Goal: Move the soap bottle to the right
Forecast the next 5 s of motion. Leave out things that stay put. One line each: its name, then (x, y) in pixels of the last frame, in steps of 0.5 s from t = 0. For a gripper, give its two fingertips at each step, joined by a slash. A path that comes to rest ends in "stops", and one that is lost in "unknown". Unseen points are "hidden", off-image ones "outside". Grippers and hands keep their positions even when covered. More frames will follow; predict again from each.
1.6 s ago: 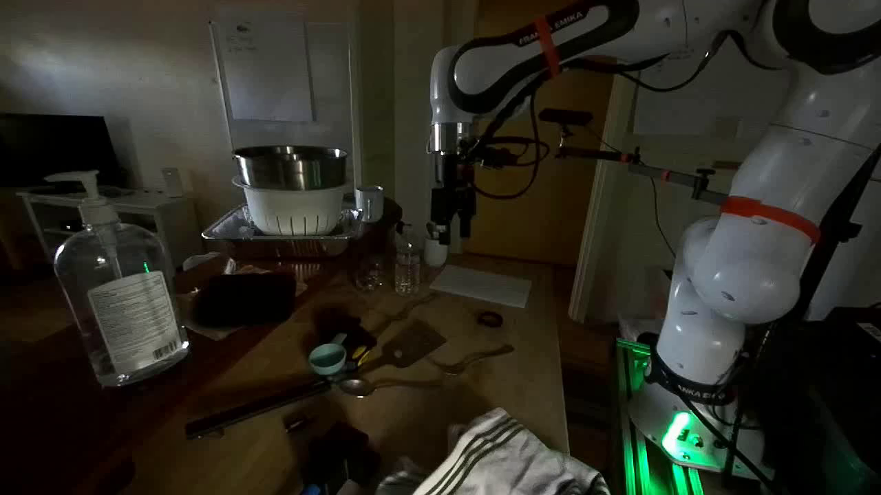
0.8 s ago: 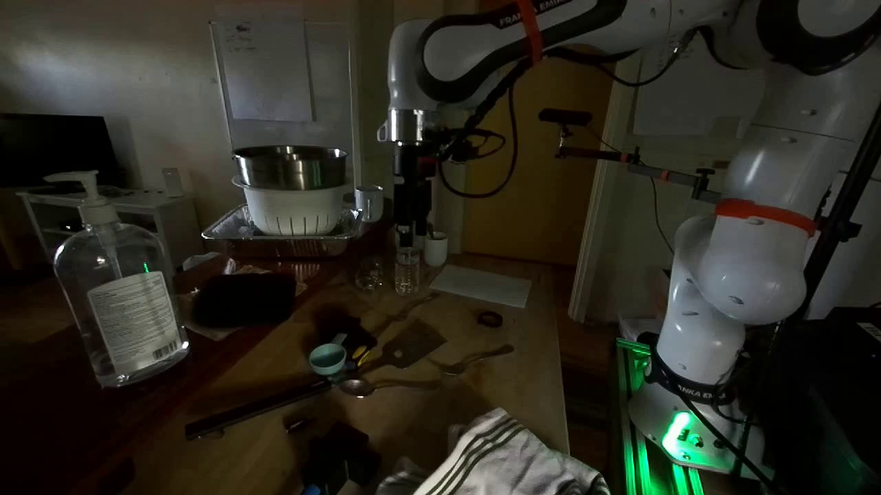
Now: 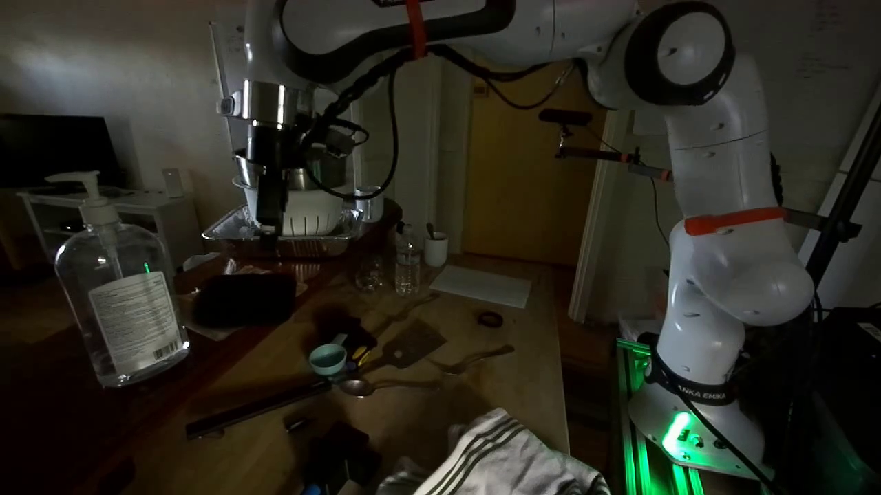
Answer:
large clear soap pump bottle: (121, 293) (121, 293) (121, 293) (121, 293) (121, 293) (119, 293) (118, 293) (127, 292) (136, 258) (153, 167) (241, 143)
gripper: (276, 235)/(271, 249) (191, 219)/(199, 238) (159, 204)/(171, 225) (128, 207)/(142, 231) (98, 195)/(111, 225) (89, 200)/(97, 222) (84, 212)/(89, 229) (87, 218)/(91, 229) (101, 189)/(104, 198) (122, 71)/(113, 74) (220, 49)/(204, 48)

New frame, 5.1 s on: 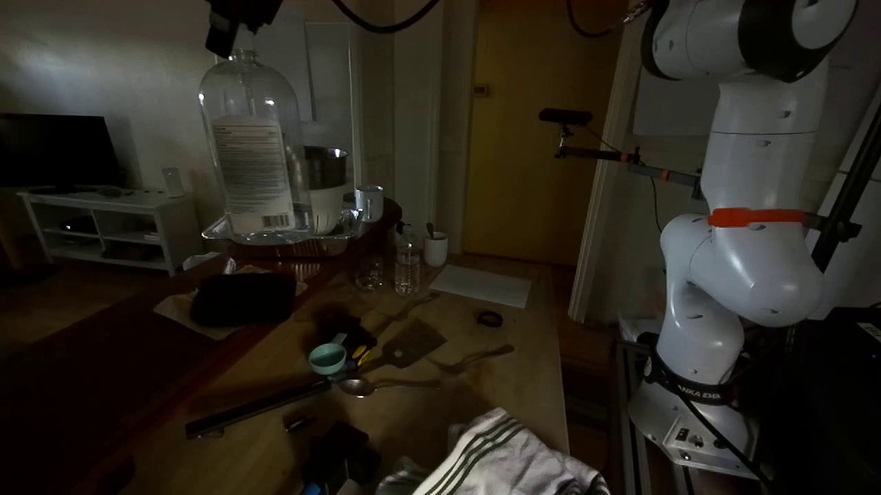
large clear soap pump bottle: (253, 140) (305, 156) (358, 172) (417, 190) (504, 217) (489, 231) (475, 245) (471, 253) (471, 257) (465, 263) (463, 270)
gripper: (236, 54)/(220, 54) (348, 99)/(333, 103) (342, 103)/(327, 107) (410, 122)/(396, 126) (499, 155)/(485, 160) (513, 164)/(498, 169) (491, 194)/(475, 195) (490, 203)/(475, 202) (490, 207)/(475, 206) (485, 216)/(470, 214) (480, 224)/(466, 221)

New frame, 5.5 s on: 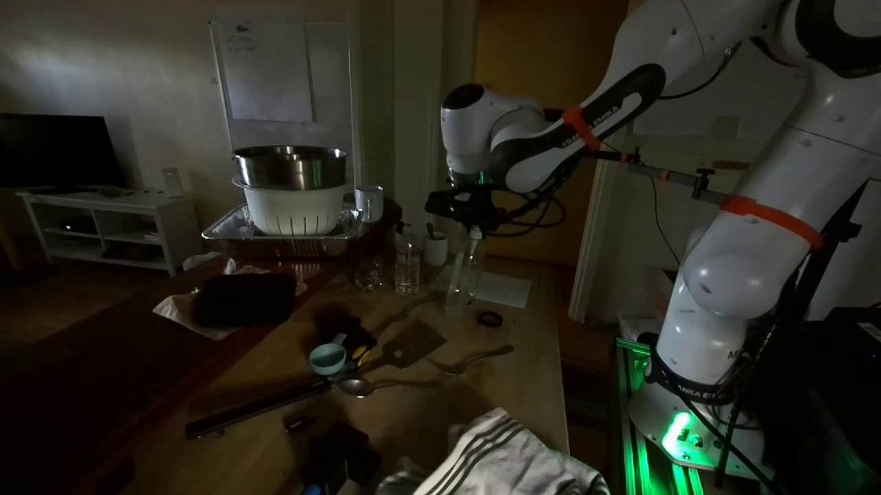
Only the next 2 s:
gripper: (484, 235)/(471, 232) (487, 238)/(471, 234) (483, 225)/(448, 218) (493, 199)/(450, 196) (548, 152)/(506, 156)

